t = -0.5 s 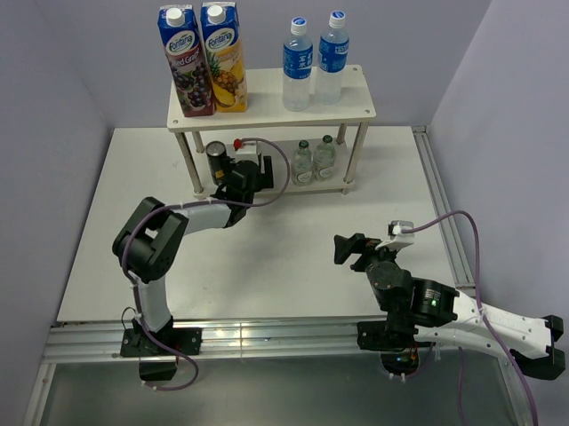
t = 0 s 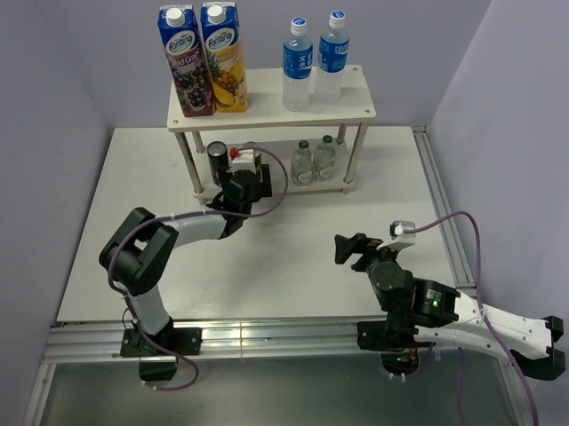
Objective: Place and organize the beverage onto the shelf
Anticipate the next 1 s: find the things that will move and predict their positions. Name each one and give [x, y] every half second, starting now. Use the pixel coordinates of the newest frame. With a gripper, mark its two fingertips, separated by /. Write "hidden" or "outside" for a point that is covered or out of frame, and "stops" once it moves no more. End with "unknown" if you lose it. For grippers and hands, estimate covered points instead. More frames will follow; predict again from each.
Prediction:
robot's left gripper: [237, 179]/[265, 178] [236, 216]/[269, 217] [173, 189]/[211, 187]
robot's right gripper: [337, 236]/[366, 239] [337, 233]/[367, 234] [384, 192]/[416, 190]

